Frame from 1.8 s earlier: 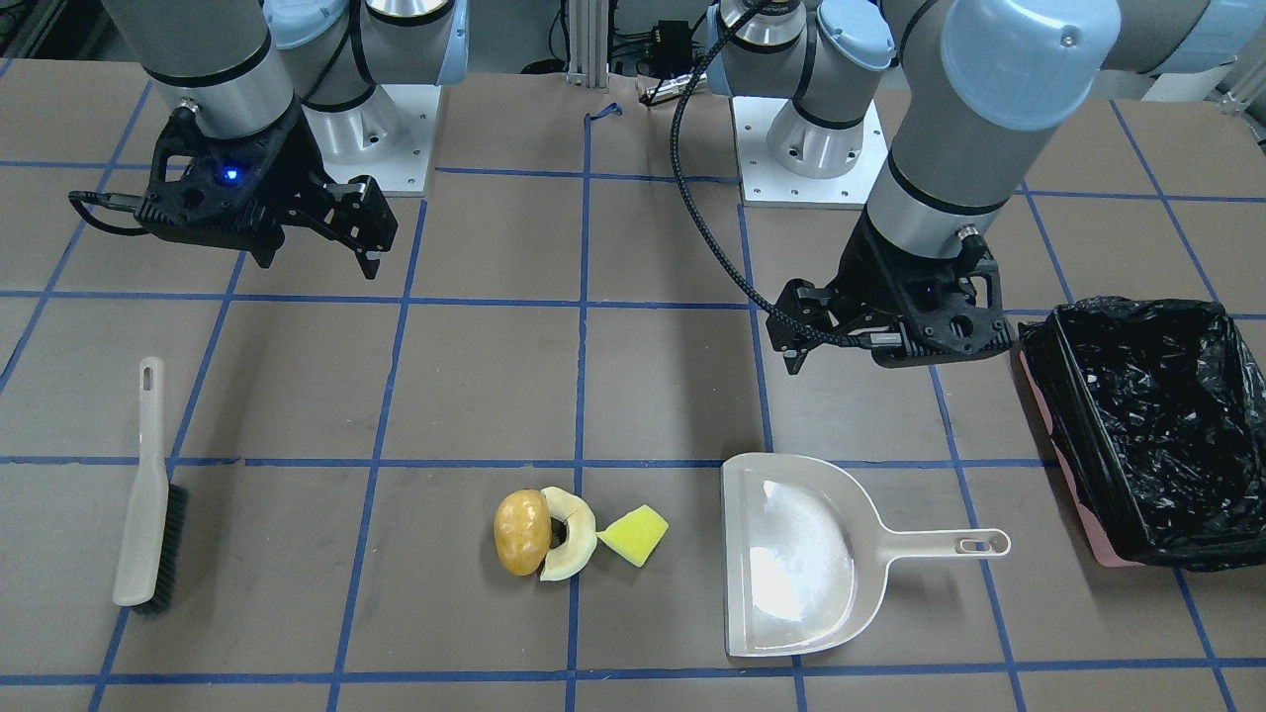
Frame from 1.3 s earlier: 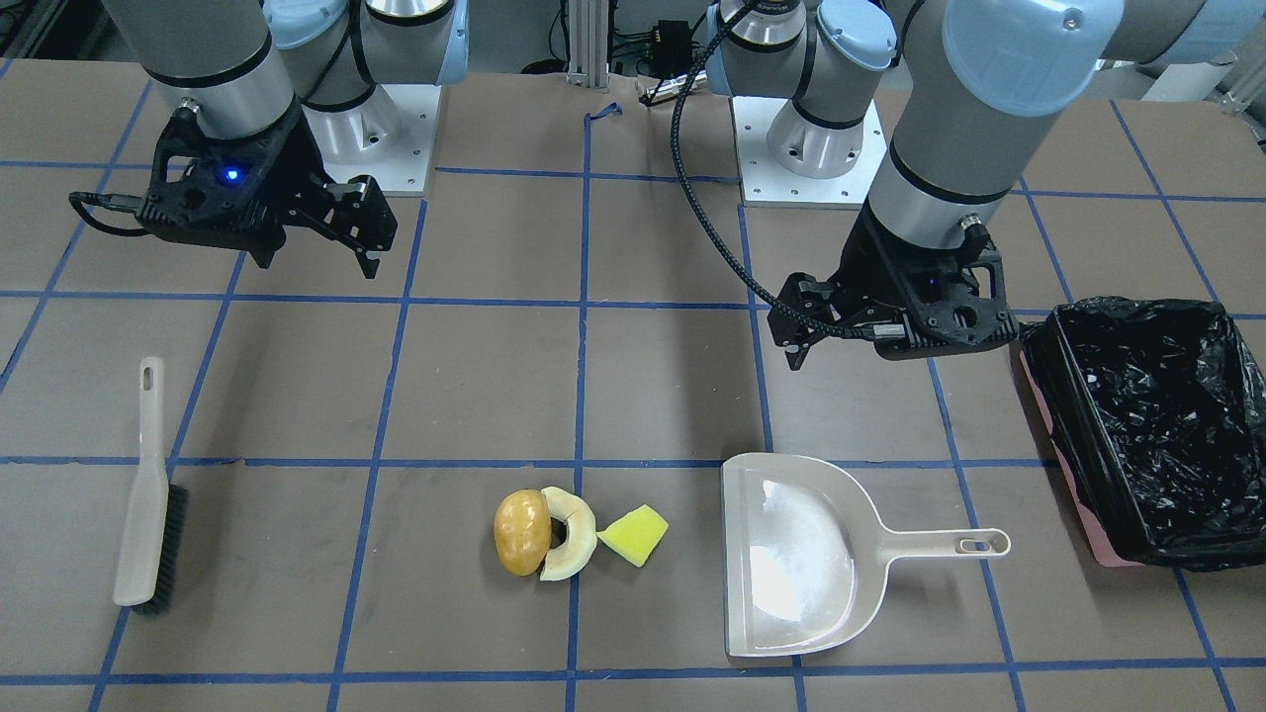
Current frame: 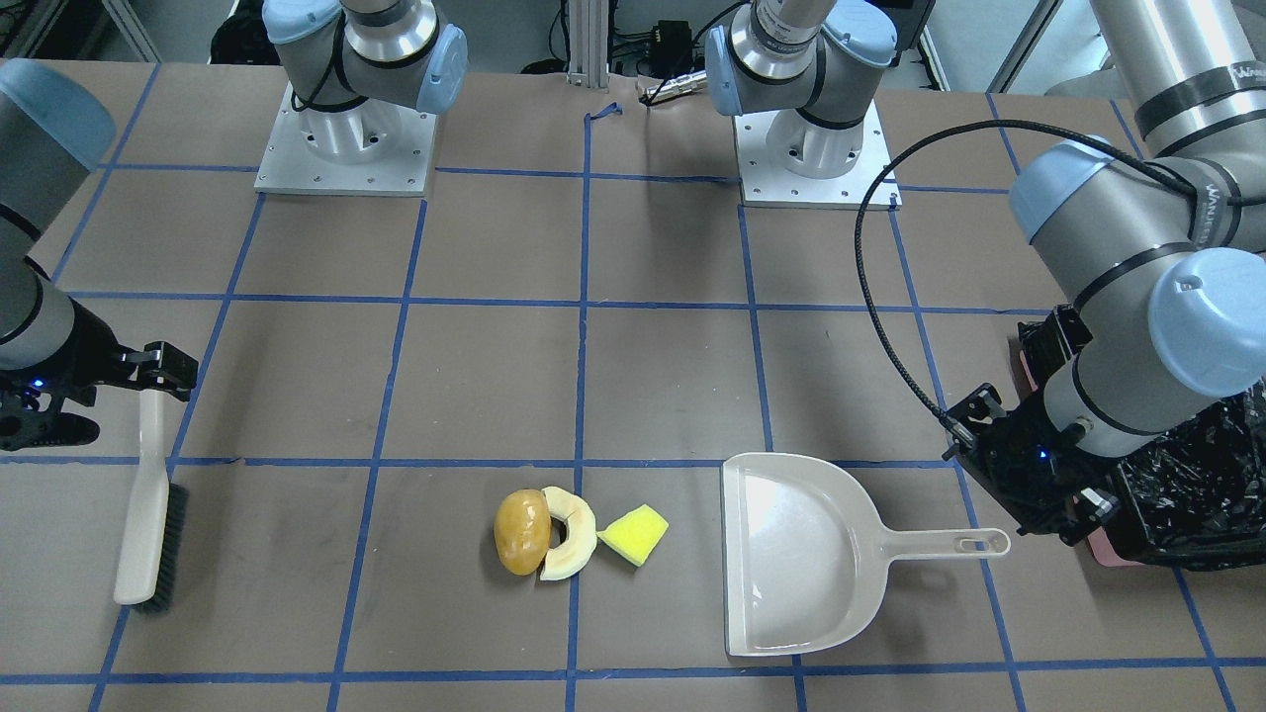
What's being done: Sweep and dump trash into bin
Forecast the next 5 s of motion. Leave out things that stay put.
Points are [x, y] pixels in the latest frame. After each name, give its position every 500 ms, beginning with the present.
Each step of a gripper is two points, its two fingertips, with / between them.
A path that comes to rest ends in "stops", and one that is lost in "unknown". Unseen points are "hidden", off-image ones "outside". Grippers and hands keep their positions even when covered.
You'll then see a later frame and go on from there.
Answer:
white hand brush: [148, 498] [148, 498] [149, 498] [153, 497] [170, 492] [206, 480] [242, 468] [290, 459] [347, 452] [383, 451] [408, 455]
robot's left gripper: [1019, 524]/[950, 458] [998, 561]/[953, 483] [981, 586]/[950, 506] [962, 582]/[941, 511] [970, 580]/[949, 508] [968, 578]/[950, 510] [961, 571]/[947, 516] [957, 562]/[947, 525] stops
robot's right gripper: [189, 393]/[101, 398] [184, 407]/[102, 419] [192, 399]/[119, 412] [185, 400]/[136, 409] [171, 403]/[148, 407] [180, 393]/[157, 394] [255, 372]/[231, 371] [334, 359]/[311, 356] [386, 352]/[364, 349] [431, 356]/[411, 352] [459, 360]/[439, 355]

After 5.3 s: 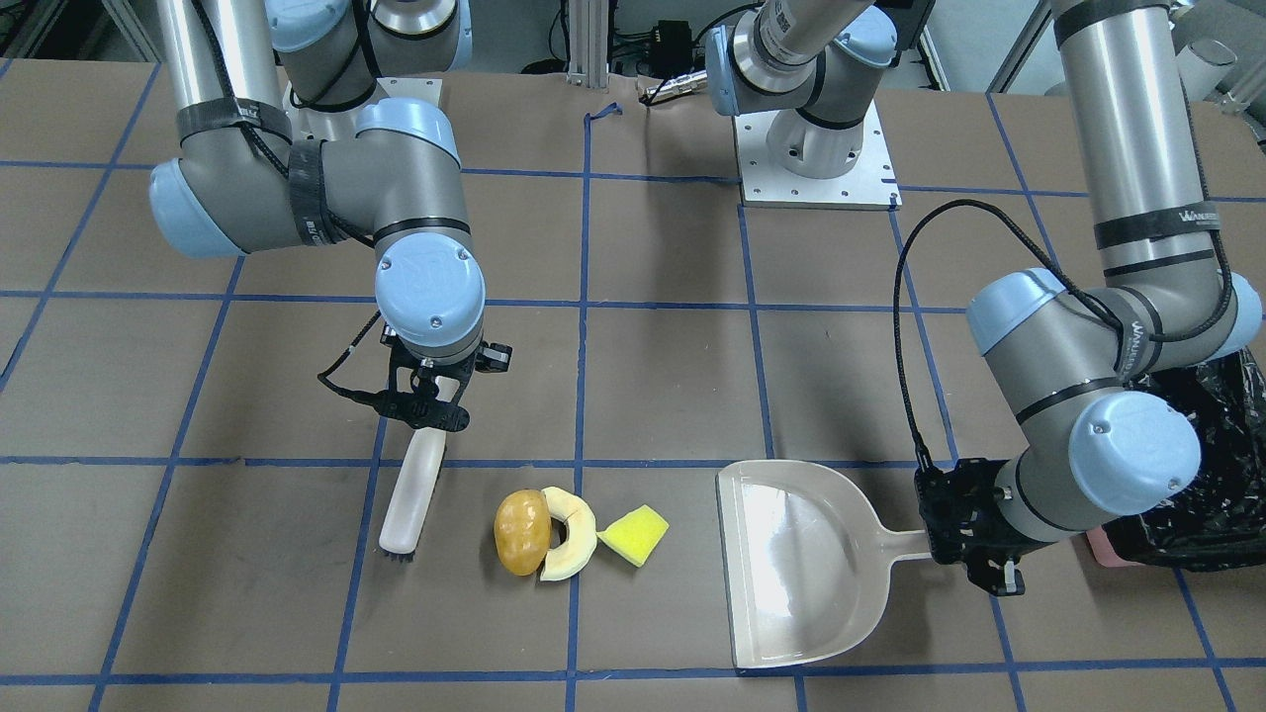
white hand brush: [423, 457] [453, 470] [483, 482] [516, 494] [548, 506] [583, 506] [618, 503] [653, 498] [688, 489] [721, 483] [752, 483]
orange-brown potato: [522, 532] [522, 532] [531, 535] [557, 545] [583, 554] [613, 562] [645, 570] [677, 577] [711, 582] [739, 592] [753, 611]
pale curved melon slice: [570, 534] [570, 534] [578, 536] [603, 541] [628, 547] [655, 552] [682, 556] [710, 560] [744, 560] [767, 560] [770, 560]
yellow sponge wedge: [633, 534] [633, 534] [641, 535] [664, 539] [688, 543] [714, 550] [739, 558] [768, 565] [802, 569] [826, 572] [828, 573]
robot's right gripper: [472, 365]/[451, 360] [496, 377]/[476, 372] [524, 386]/[504, 380] [558, 400]/[539, 394] [592, 409]/[574, 402] [632, 415]/[614, 408] [659, 406]/[640, 401] [694, 402]/[675, 398] [731, 389]/[712, 385] [765, 398]/[746, 395] [792, 395]/[772, 392]

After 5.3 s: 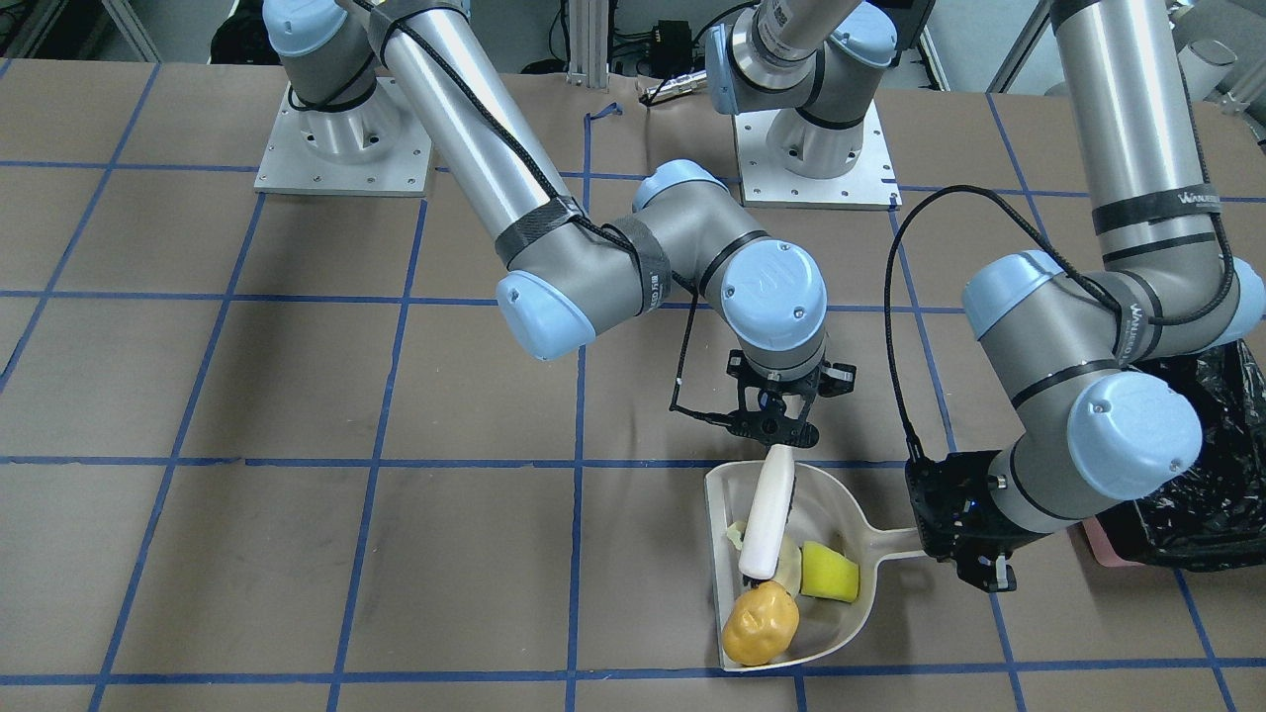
white hand brush: [772, 483] [777, 470] [744, 454] [706, 437] [617, 436] [502, 443] [391, 450] [305, 454] [210, 488] [120, 530] [131, 523]
white dustpan: [811, 560] [811, 560] [811, 560] [811, 561] [822, 559] [840, 555] [860, 550] [895, 539] [1002, 519] [1127, 496] [1169, 466]
orange-brown potato: [762, 623] [769, 630] [773, 632] [776, 633] [793, 631] [818, 629] [846, 625] [895, 614] [1022, 592] [1165, 568] hidden
pale curved melon slice: [772, 560] [772, 558] [770, 557] [768, 556] [779, 553] [796, 549] [816, 544] [851, 535] [956, 518] [1080, 498] [1136, 467]
yellow sponge wedge: [829, 574] [829, 574] [829, 574] [829, 574] [842, 569] [861, 563] [883, 556] [920, 543] [1026, 518] [1150, 488] [1196, 454]
robot's left gripper: [943, 556]/[936, 527] [943, 556]/[936, 526] [941, 556]/[934, 527] [941, 556]/[933, 527] [943, 556]/[935, 527] [960, 546]/[949, 516] [1000, 525]/[986, 495] [1068, 490]/[1051, 460] [1163, 453]/[1139, 425] [1249, 416]/[1221, 391] outside
robot's right gripper: [806, 387]/[785, 383] [810, 374]/[789, 370] [807, 343]/[787, 339] [769, 330]/[748, 325] [657, 327]/[636, 321] [539, 324]/[518, 320] [429, 339]/[406, 336] [290, 357]/[266, 356] [192, 398]/[168, 399] [155, 426]/[131, 426] [162, 424]/[139, 425]

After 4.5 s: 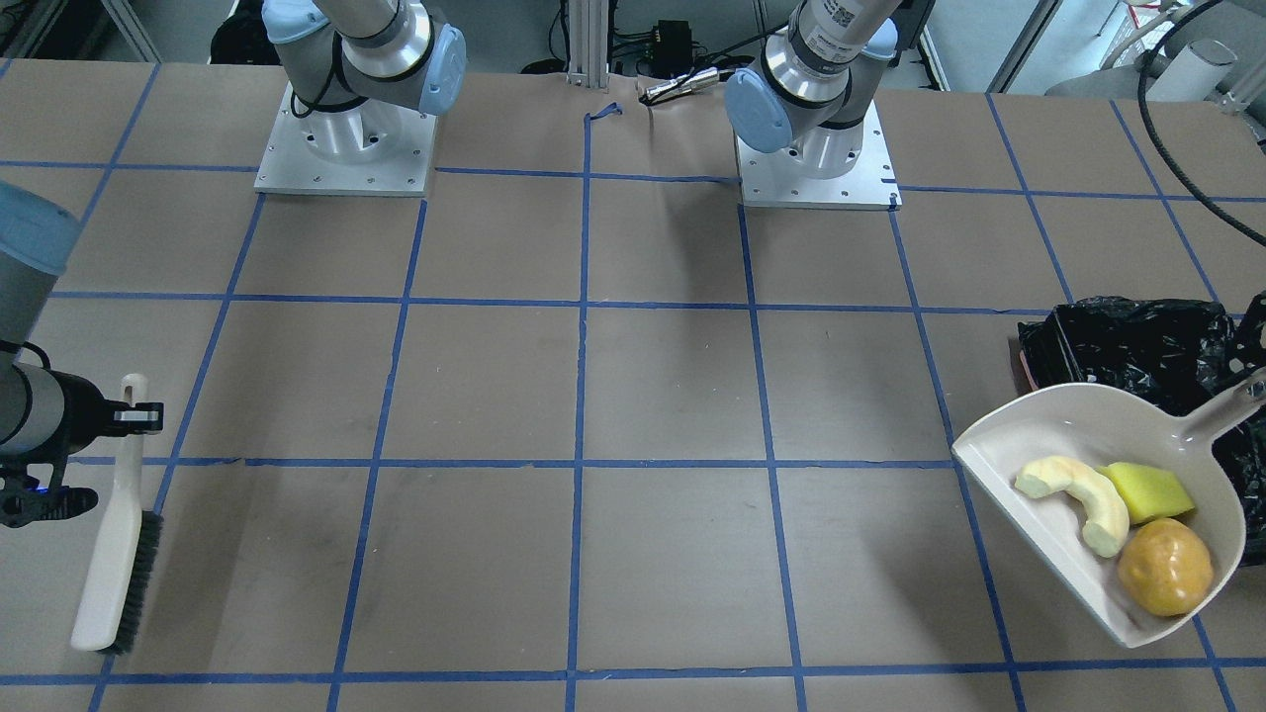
white hand brush: [119, 530] [130, 524] [141, 517] [145, 514] [143, 514] [140, 514] [144, 515] stops
white dustpan: [1124, 498] [1166, 468] [1209, 437] [1237, 413] [1249, 397] [1262, 380] [1263, 384] [1263, 388] [1263, 393] [1260, 400] [1256, 407]
orange-brown potato: [1165, 568] hidden hidden hidden hidden [1264, 439] [1264, 440] [1264, 442] [1257, 447] [1218, 467] [1179, 488]
pale curved melon slice: [1076, 500] [1132, 469] [1188, 437] [1220, 411] [1226, 391] [1232, 370] [1236, 372] [1241, 374] [1235, 379] [1187, 394] [1139, 410]
yellow sponge wedge: [1147, 490] [1193, 457] [1239, 423] [1262, 405] hidden hidden hidden hidden hidden hidden hidden
robot's left gripper: [1243, 419]/[1216, 393] outside outside outside outside outside outside outside outside outside outside
robot's right gripper: [156, 425]/[131, 426] [162, 425]/[139, 425] [169, 417]/[146, 418] [176, 413]/[153, 414] [170, 415]/[147, 415] [174, 414]/[151, 414] [184, 412]/[162, 413] stops

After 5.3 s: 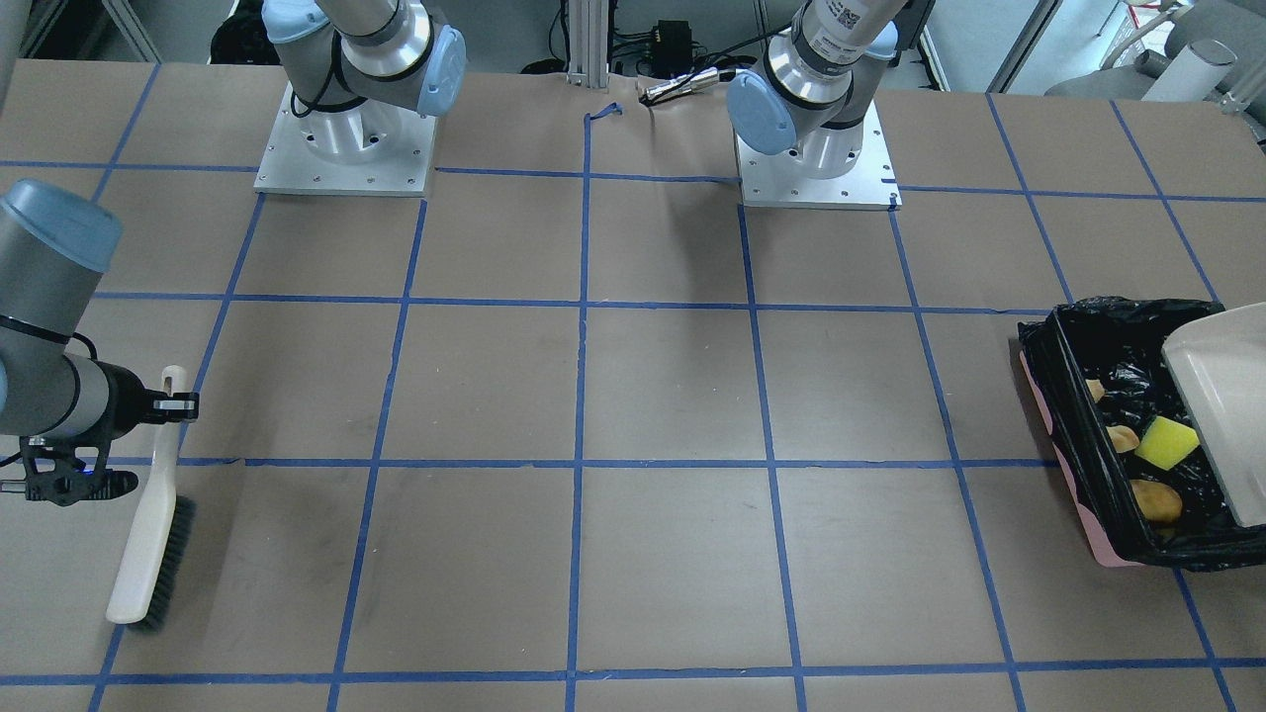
white dustpan: [1254, 411] [1131, 435] [1008, 458] [885, 481] [855, 505] [832, 528] [820, 548] [822, 562] [826, 569] stops
robot's left gripper: outside outside [1204, 440]/[1188, 407] [1044, 483]/[1035, 451] [987, 517]/[980, 487] [965, 540]/[958, 509] [962, 561]/[957, 530] [962, 566]/[956, 534] [956, 574]/[949, 543] [964, 577]/[957, 546] [973, 583]/[965, 545]
robot's right gripper: [191, 414]/[169, 414] [199, 413]/[161, 414] [199, 415]/[152, 415] [175, 429]/[103, 428] [128, 385]/[27, 381] [112, 287]/[1, 279] [170, 237]/[61, 226] [293, 262]/[190, 249] [347, 283]/[245, 270] [350, 282]/[249, 270] [360, 282]/[259, 276]

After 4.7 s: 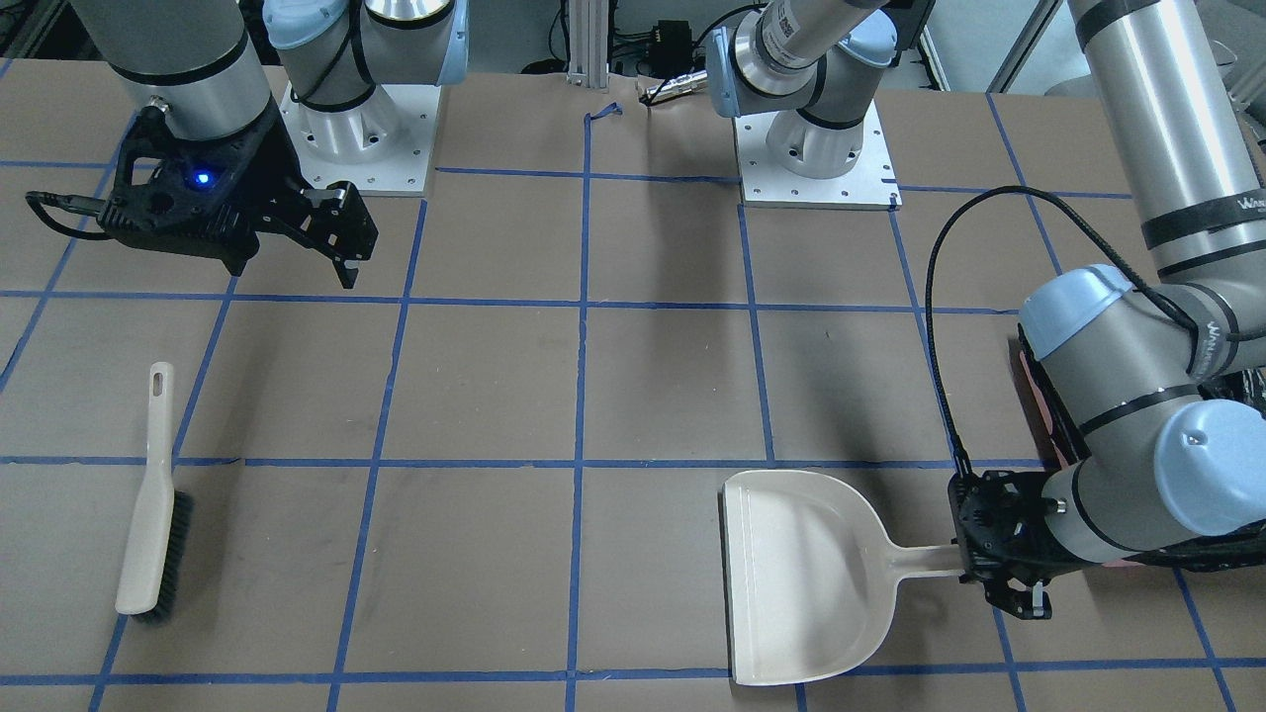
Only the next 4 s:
robot's left gripper: [971, 580]/[963, 545] [977, 582]/[967, 544] [1031, 570]/[1009, 506] [1192, 513]/[1147, 449] outside/[1221, 413] [1240, 480]/[1155, 424] [1140, 469]/[1045, 425] [1040, 450]/[935, 421] [933, 400]/[830, 392]

